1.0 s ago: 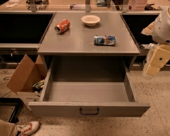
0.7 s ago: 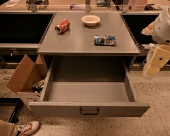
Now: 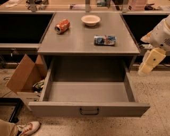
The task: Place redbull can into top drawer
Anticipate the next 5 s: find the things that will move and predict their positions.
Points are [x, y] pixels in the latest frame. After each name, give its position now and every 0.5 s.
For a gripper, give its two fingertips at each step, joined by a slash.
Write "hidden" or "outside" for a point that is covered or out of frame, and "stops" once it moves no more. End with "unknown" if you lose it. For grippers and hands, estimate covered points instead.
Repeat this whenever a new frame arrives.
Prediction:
robot gripper: [141, 74]/[141, 40] [139, 71]/[139, 37] [134, 66]/[134, 32] [125, 60]/[126, 29] [117, 54]/[120, 27] [109, 49]/[115, 26] [104, 48]/[110, 26] [101, 48]/[107, 30] [101, 46]/[104, 36] [103, 45]/[104, 36] [105, 46]/[106, 37]

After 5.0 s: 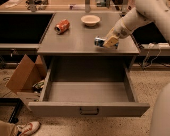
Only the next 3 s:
blue and silver Red Bull can: [107, 43] [110, 54] [111, 62] [113, 70] [114, 81] [112, 89] [109, 93]
robot gripper: [105, 46]/[106, 37] [108, 57]/[109, 48] [110, 66]/[111, 57] [111, 73]/[112, 64] [112, 84]/[113, 75] [110, 92]/[111, 83] [107, 96]/[109, 87]

